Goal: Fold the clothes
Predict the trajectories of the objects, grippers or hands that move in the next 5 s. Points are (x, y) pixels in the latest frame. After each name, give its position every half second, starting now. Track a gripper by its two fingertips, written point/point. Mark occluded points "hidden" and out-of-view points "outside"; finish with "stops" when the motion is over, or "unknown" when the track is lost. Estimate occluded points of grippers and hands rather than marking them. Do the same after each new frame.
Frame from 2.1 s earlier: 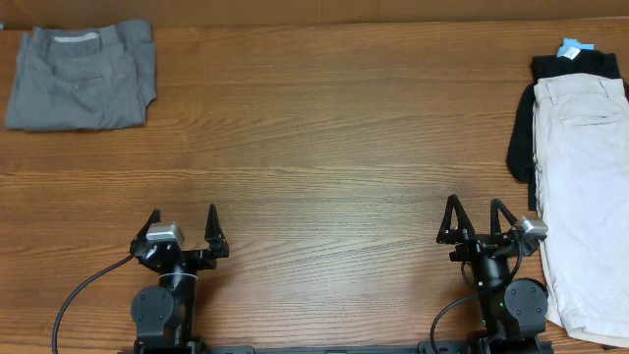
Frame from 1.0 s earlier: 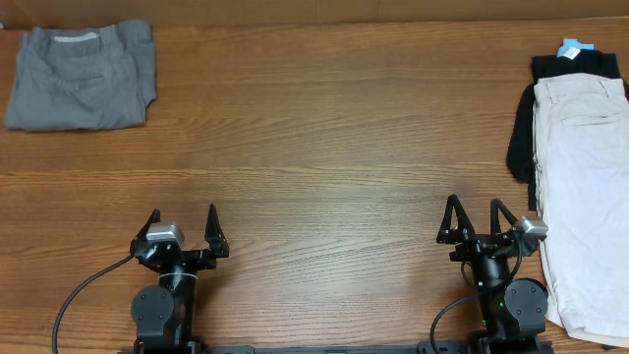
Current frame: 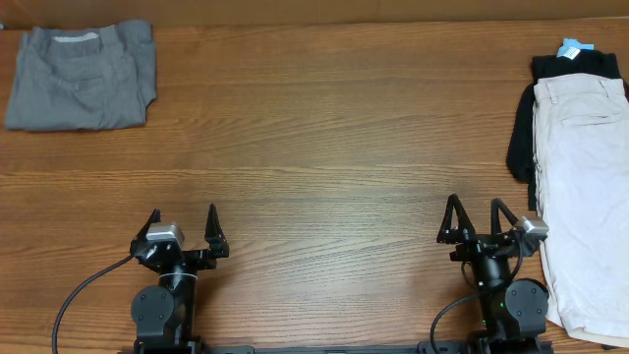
robot's right gripper: (453, 197)/(494, 200) (435, 204)/(456, 202) (483, 163)/(520, 167) (508, 77)/(563, 99) (518, 89)/(571, 92) (517, 128)/(561, 125) (534, 130)/(570, 129) (536, 126)/(565, 126) (538, 125)/(554, 125) (532, 126)/(546, 125) (543, 127)/(545, 127)

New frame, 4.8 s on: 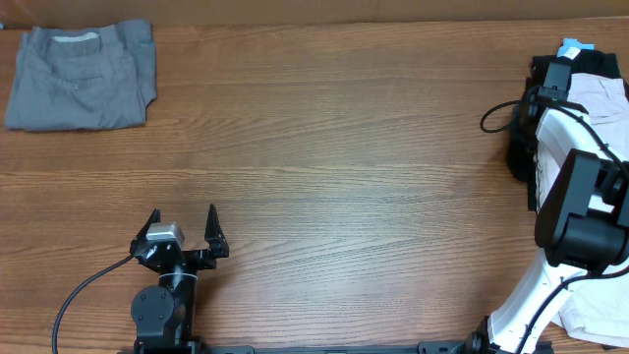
beige shorts: (592, 207) (592, 207) (585, 195) (456, 164) (342, 168) (320, 170) (320, 170) (320, 170) (320, 170) (323, 165) (339, 152)
robot's right gripper: (539, 127)/(548, 127) (547, 125)/(547, 125) (584, 82)/(584, 82) (409, 57)/(409, 57) (230, 131)/(245, 126) (304, 87)/(353, 89) (433, 129)/(480, 148) (415, 179)/(456, 201) (419, 188)/(446, 203) (437, 179)/(437, 179) (436, 138)/(478, 155)

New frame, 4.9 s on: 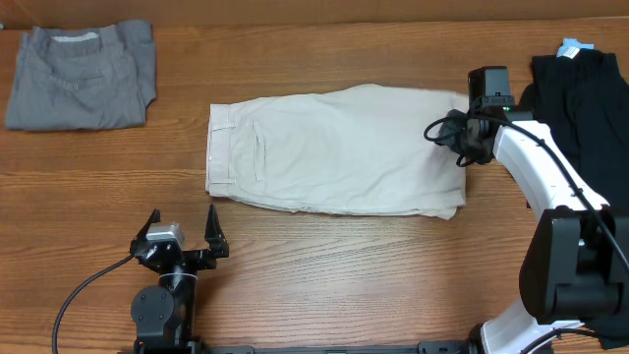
beige shorts: (339, 152) (339, 152) (339, 152) (339, 152) (339, 152) (339, 152) (342, 152) (333, 152) (274, 150) (227, 148) (224, 148)
robot's left gripper: (159, 211)/(211, 207) (159, 211)/(211, 207) (173, 193)/(226, 203) (168, 141)/(225, 150) (181, 134)/(228, 131) (195, 163)/(234, 154) (196, 155)/(228, 145) (225, 153)/(226, 153) (162, 156)/(163, 156) (125, 92)/(126, 91) (119, 123)/(120, 123)
robot's right gripper: (442, 136)/(469, 148) (447, 105)/(492, 125) (450, 87)/(495, 108) stops

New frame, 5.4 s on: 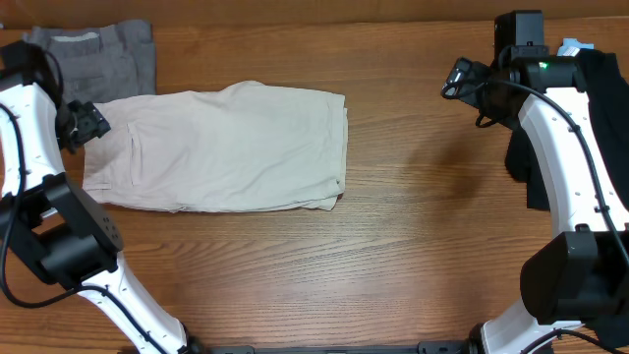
beige shorts: (219, 149) (219, 149) (219, 149) (219, 149) (217, 149) (212, 149) (224, 149) (242, 150) (252, 150) (259, 150) (260, 148)
robot's left gripper: (59, 160)/(100, 136) (83, 163)/(124, 142) (65, 172)/(101, 148) (95, 163)/(119, 146) (112, 163)/(112, 162) (87, 116)/(88, 115) (171, 91)/(172, 90) (253, 118)/(254, 118) (259, 111)/(259, 111) (285, 120)/(286, 120) (278, 126)/(313, 125)

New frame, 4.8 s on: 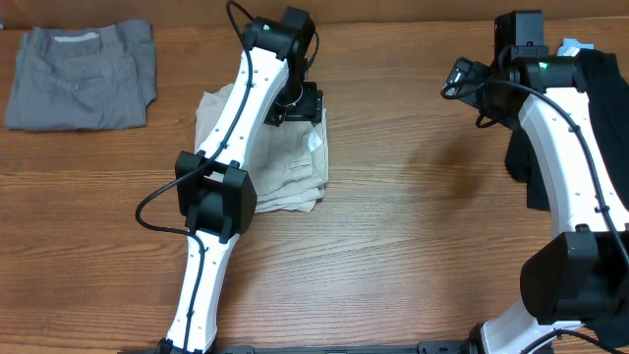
beige shorts: (260, 148) (260, 148) (262, 150) (262, 150) (262, 150) (262, 150) (262, 150) (216, 125) (169, 100) (122, 75) (115, 68)
robot's left gripper: (281, 123)/(314, 122) (273, 125)/(273, 125) (311, 171)/(311, 171) (312, 150)/(322, 150) (206, 109)/(249, 95) (181, 156)/(211, 133) (209, 162)/(233, 144) (221, 142)/(222, 142) (153, 73)/(155, 72) (96, 67)/(98, 67) (82, 54)/(84, 53)

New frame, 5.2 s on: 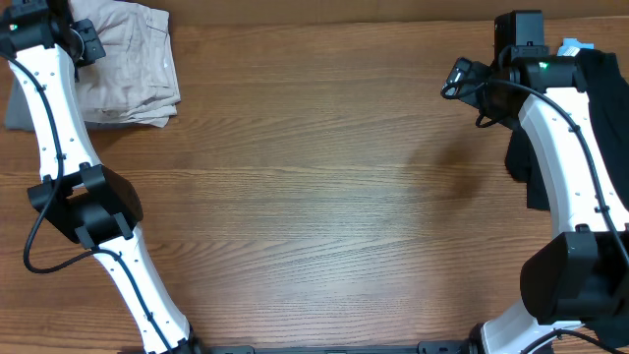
beige shorts: (112, 65) (103, 61) (89, 64) (81, 71) stops
robot's left gripper: (80, 52)/(81, 51) (70, 48)/(71, 48) (42, 59)/(43, 58) outside/(22, 62) (33, 85)/(33, 85) (30, 116)/(31, 116) (15, 115)/(18, 113) (6, 50)/(45, 10) (87, 72)/(124, 35) stops
robot's right gripper: (451, 87)/(496, 108) (451, 87)/(496, 108) (451, 87)/(496, 108) (451, 87)/(496, 108) (451, 87)/(496, 108) (451, 87)/(496, 108) (451, 87)/(496, 108) (449, 77)/(494, 98) (460, 81)/(509, 105) (489, 124)/(545, 150) (483, 98)/(536, 124)

